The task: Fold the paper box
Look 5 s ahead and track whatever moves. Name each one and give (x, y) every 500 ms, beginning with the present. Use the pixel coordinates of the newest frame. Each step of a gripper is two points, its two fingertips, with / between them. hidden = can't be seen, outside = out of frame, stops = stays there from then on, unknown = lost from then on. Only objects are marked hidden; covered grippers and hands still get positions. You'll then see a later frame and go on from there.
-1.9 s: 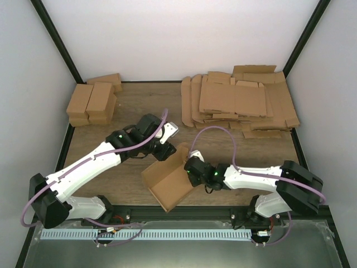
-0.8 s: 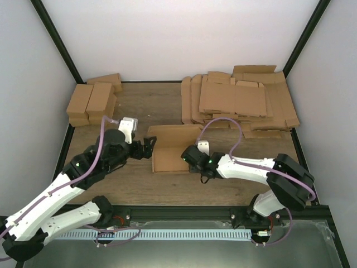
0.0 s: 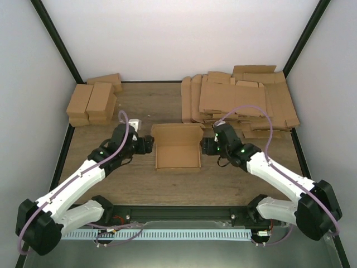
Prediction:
brown cardboard box: (177, 147) (177, 147) (178, 147) (178, 147) (177, 149) (177, 152) (176, 152) (176, 152) (176, 155) (175, 167) (174, 174)
robot's left gripper: (138, 138)/(154, 139) (146, 134)/(157, 135) (153, 133)/(158, 133) (157, 134)/(157, 134) (157, 135)/(157, 135) (155, 142)/(155, 142) (155, 146)/(155, 146) (152, 150)/(158, 150) (141, 141)/(157, 140) (157, 152)/(163, 153) (163, 166)/(168, 167)
robot's right gripper: (201, 142)/(216, 142) (200, 133)/(209, 132) (199, 130)/(204, 129) (199, 130)/(201, 130) (199, 134)/(200, 134) (198, 141)/(199, 141) (198, 142)/(198, 142) (198, 145)/(198, 145) (198, 147)/(198, 147) (192, 157)/(193, 156) (193, 171)/(200, 169)

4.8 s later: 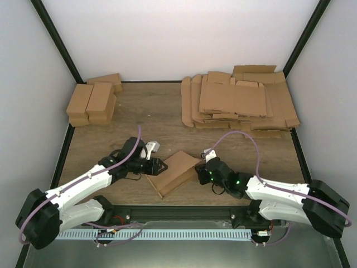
brown cardboard box: (174, 174) (174, 174) (175, 174) (178, 173) (180, 172) (184, 170) (184, 170) (185, 170) (187, 170) (189, 167) (190, 162)
robot's left gripper: (162, 166)/(167, 167) (163, 169)/(168, 170) (164, 171)/(169, 172) (167, 169)/(171, 170) (169, 160)/(173, 162) (167, 149)/(180, 151) (158, 178)/(166, 174) (166, 181)/(169, 178) (167, 180)/(169, 179) (168, 175)/(170, 174) (168, 164)/(173, 161)
robot's right gripper: (195, 168)/(199, 166) (195, 178)/(204, 176) (189, 158)/(203, 155) (191, 164)/(196, 163) (195, 159)/(203, 158) (200, 157)/(207, 157) (198, 160)/(206, 160) (200, 161)/(205, 161) (201, 163)/(205, 163) (205, 162)/(207, 162) (207, 160)/(210, 161)

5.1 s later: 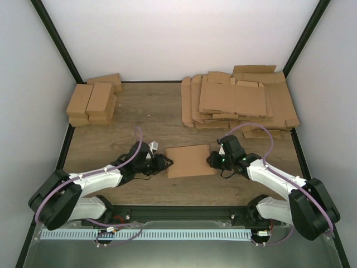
robot's left gripper: (169, 165)/(173, 163) (170, 167)/(172, 166) (166, 164)/(173, 161) (162, 167)/(170, 165) (167, 166)/(171, 165) (166, 155)/(171, 154) (161, 160)/(168, 159) (159, 159)/(167, 158) (155, 162)/(163, 162) stops
robot's right gripper: (207, 160)/(210, 161) (207, 161)/(210, 161) (207, 160)/(213, 161) (207, 158)/(214, 159) (207, 163)/(212, 163) (204, 161)/(211, 162) (204, 153)/(214, 154) (196, 145)/(206, 144) (186, 143)/(194, 140) (182, 150)/(188, 147) (186, 143)/(192, 140)

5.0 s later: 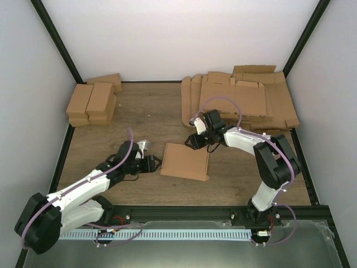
brown cardboard box: (185, 161) (184, 159) (185, 152) (190, 142) (195, 133) (197, 130) (189, 133) (180, 137) (173, 140) stops
robot's left gripper: (154, 163)/(162, 162) (154, 163)/(162, 162) (160, 160)/(166, 160) (163, 163)/(169, 162) (164, 165)/(169, 163) (176, 151)/(180, 150) (180, 149)/(185, 148) (178, 158)/(183, 157) (174, 156)/(180, 156) (150, 140)/(158, 139) (135, 120)/(151, 123)
robot's right gripper: (186, 143)/(192, 140) (188, 143)/(192, 142) (190, 138)/(193, 138) (195, 136)/(195, 137) (197, 135)/(198, 135) (196, 135)/(198, 135) (187, 138)/(189, 138) (177, 144)/(179, 143) (182, 136)/(185, 135) (195, 119)/(200, 117) (193, 136)/(205, 133)

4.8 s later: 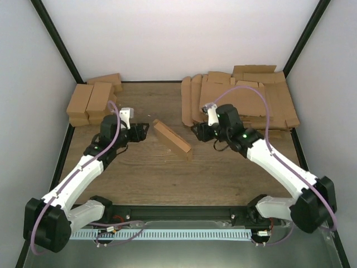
brown cardboard box: (173, 140) (173, 140) (173, 140) (173, 140) (174, 141) (175, 142) (177, 145) (178, 147) stops
robot's left gripper: (136, 124)/(149, 125) (137, 113)/(151, 117) (150, 116)/(158, 121) (154, 117)/(158, 121) (158, 122)/(159, 123) (157, 124)/(157, 124) (156, 133)/(156, 133) stops
robot's right gripper: (192, 128)/(201, 125) (195, 146)/(210, 143) (196, 146)/(204, 148) (190, 147)/(198, 148) (188, 145)/(194, 146) (192, 144)/(199, 145) (196, 145)/(201, 145) (200, 149)/(203, 149) (201, 148)/(207, 148) (205, 147)/(210, 146) (201, 149)/(203, 148)

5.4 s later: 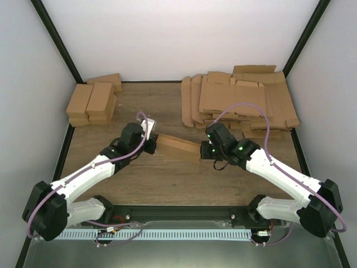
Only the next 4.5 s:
brown cardboard box: (178, 149) (179, 149) (179, 148) (181, 149) (183, 149) (183, 149) (184, 150) stops
robot's left gripper: (157, 136)/(157, 136) (158, 136)/(158, 136) (158, 136)/(158, 136) (160, 138)/(160, 138) (161, 139)/(161, 139) (161, 139)/(161, 139) (162, 140)/(162, 140) (163, 144)/(163, 144) stops
robot's right gripper: (201, 149)/(202, 149) (201, 148)/(202, 149) (203, 148)/(203, 148) (205, 146)/(205, 146) (206, 146)/(206, 146) (206, 146)/(207, 146) (208, 146)/(208, 146) (207, 149)/(214, 149) (208, 136)/(217, 137) (206, 145)/(212, 146)

